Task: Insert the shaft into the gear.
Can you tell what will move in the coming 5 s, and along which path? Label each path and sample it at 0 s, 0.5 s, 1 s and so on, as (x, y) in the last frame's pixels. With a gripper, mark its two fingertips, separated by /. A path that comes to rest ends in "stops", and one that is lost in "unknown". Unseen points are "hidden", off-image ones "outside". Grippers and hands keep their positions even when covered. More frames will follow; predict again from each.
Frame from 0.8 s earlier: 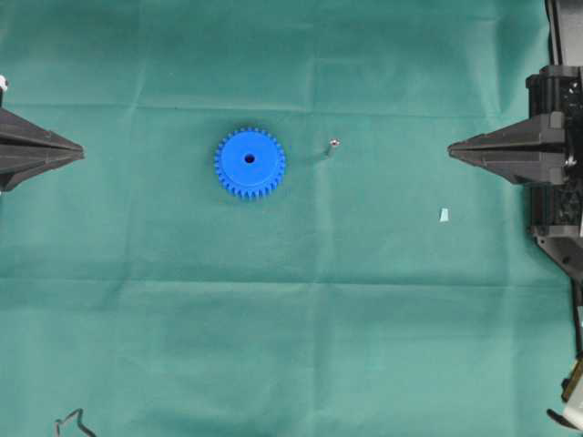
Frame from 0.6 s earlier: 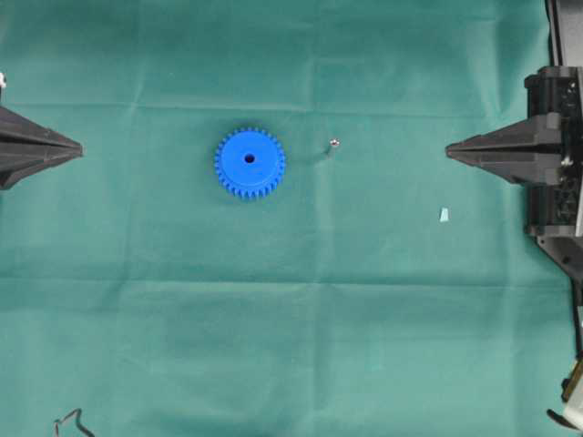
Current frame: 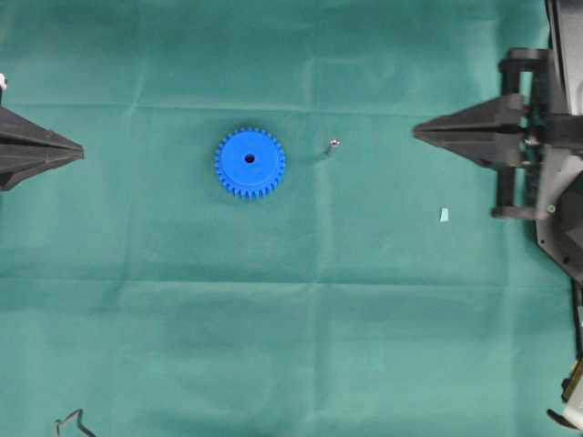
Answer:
small metal shaft: (332, 147) (332, 147) (332, 147) (332, 147) (332, 147) (334, 143) (317, 137) (281, 138) (249, 145) (251, 152) (250, 154)
robot's right gripper: (430, 140)/(430, 131) (359, 161)/(367, 107) (332, 168)/(344, 122) (333, 162)/(344, 129) (339, 151)/(341, 142) (343, 145)/(346, 136) (342, 142)/(345, 133) (274, 144)/(276, 135) (257, 146)/(260, 137) (258, 158)/(260, 149) (256, 159)/(259, 150)

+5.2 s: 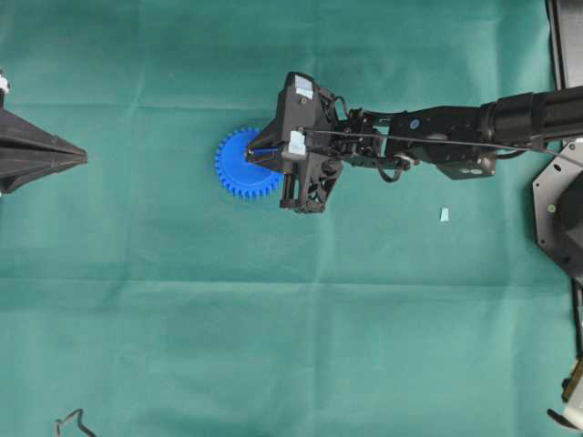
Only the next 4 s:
robot's right gripper: (254, 161)/(256, 152) (250, 163)/(252, 155) (252, 165)/(254, 156) (246, 179)/(259, 129) (278, 153)/(290, 93) (363, 156)/(372, 94) (397, 159)/(405, 96) stops

